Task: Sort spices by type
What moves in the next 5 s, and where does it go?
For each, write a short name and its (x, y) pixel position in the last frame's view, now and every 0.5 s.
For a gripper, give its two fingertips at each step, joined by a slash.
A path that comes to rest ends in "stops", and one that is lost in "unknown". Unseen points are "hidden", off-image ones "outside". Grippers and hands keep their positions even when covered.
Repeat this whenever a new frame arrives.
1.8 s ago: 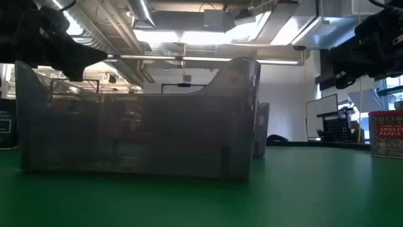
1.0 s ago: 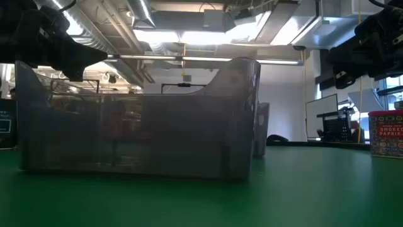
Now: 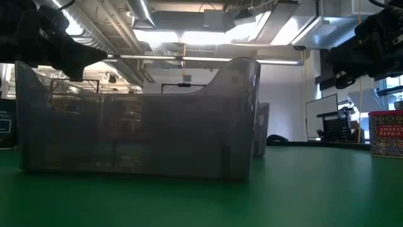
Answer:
robot's left gripper: (106, 54)/(106, 54) (104, 25)/(104, 25) outside (127, 15)/(127, 15) (106, 51)/(106, 51) (97, 58)/(99, 55) (67, 73)/(71, 68) (50, 85)/(53, 84) (45, 85)/(47, 84) (44, 89)/(46, 89) (30, 96)/(31, 99)
robot's right gripper: (331, 55)/(331, 55) (323, 54)/(323, 54) (316, 48)/(316, 48) (314, 51)/(314, 51) (314, 56)/(314, 56) (313, 60)/(313, 60) stops

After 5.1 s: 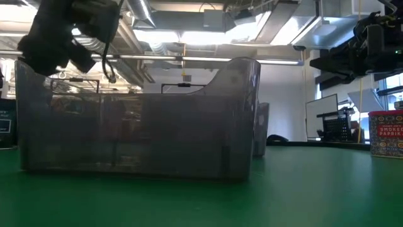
green spice jar: hidden hidden hidden (140, 74) (174, 90) hidden hidden hidden hidden hidden hidden
robot's left gripper: (23, 100)/(23, 103) (32, 108)/(31, 109) (65, 92)/(65, 91) (135, 70)/(137, 67) (169, 83)/(172, 84) (179, 102)/(181, 103) (177, 117)/(178, 119) (177, 117)/(179, 120) (169, 91)/(174, 91) (142, 86)/(147, 87) (117, 93)/(124, 96)
robot's right gripper: (313, 60)/(313, 60) (313, 60)/(313, 60) (313, 60)/(313, 60) (313, 61)/(313, 61) (313, 64)/(313, 64) (313, 66)/(313, 66) (313, 67)/(313, 67) (313, 67)/(313, 67) (313, 66)/(313, 66) (313, 64)/(313, 64) (314, 50)/(314, 50)

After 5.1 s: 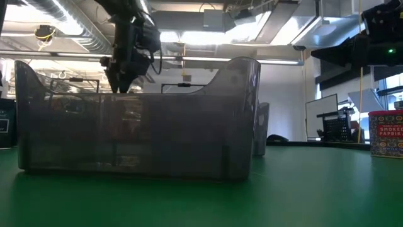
red smoked paprika tin: hidden hidden hidden hidden hidden hidden hidden hidden (150, 96) (185, 62) (194, 74)
robot's left gripper: (115, 94)/(122, 97) (104, 97)/(113, 102) (103, 104)/(114, 110) (98, 112)/(108, 119) (94, 121)/(105, 128) (106, 127)/(117, 129) (111, 128)/(119, 129) (123, 127)/(127, 128) (156, 94)/(158, 93) (191, 58)/(192, 52) (201, 76)/(202, 72)

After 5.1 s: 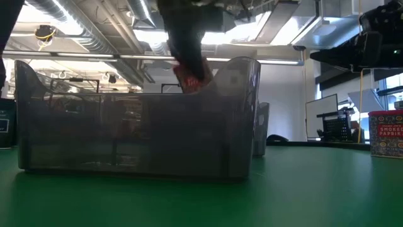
gray plastic bin: (208, 131) (208, 131) (206, 131) (203, 131) (200, 131) (198, 131) hidden hidden hidden hidden hidden
red smoked paprika tin: (195, 79) hidden hidden (173, 112) hidden hidden hidden hidden hidden hidden hidden
robot's left gripper: (200, 85)/(202, 82) (188, 115)/(188, 117) (178, 107)/(189, 104) (169, 116)/(183, 115) (168, 117)/(182, 115) (176, 116)/(189, 114) (174, 117)/(191, 114) (180, 107)/(199, 100) (215, 86)/(230, 71) (209, 118)/(221, 114) (199, 123)/(209, 123)

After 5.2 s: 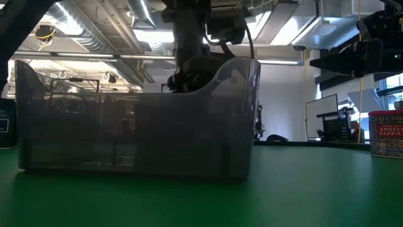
robot's left gripper: (191, 124)/(201, 125) (181, 116)/(194, 119) (185, 99)/(195, 99) (148, 61)/(154, 62) (88, 55)/(98, 55) (10, 67)/(25, 75) outside outside outside outside outside/(2, 125)

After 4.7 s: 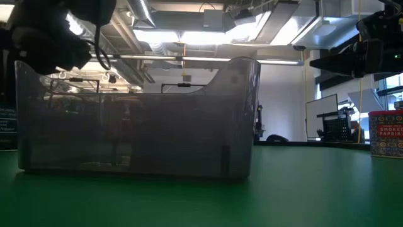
large translucent gray bin: (138, 128) (138, 128) (138, 128) (138, 128) (138, 128) (131, 128) (122, 127) stops
dark black pepper tin: (6, 124) (10, 123) (35, 108) (122, 38) (146, 53) (129, 86) (106, 118) (110, 125) stops
robot's left gripper: outside/(7, 107) (1, 124)/(13, 130) (35, 108)/(38, 106) (133, 32)/(138, 22) (150, 61)/(150, 53) (144, 97)/(141, 93) (112, 115)/(108, 114) (108, 117)/(107, 112) (123, 70)/(124, 55) (93, 62)/(96, 58) (68, 74)/(71, 74)

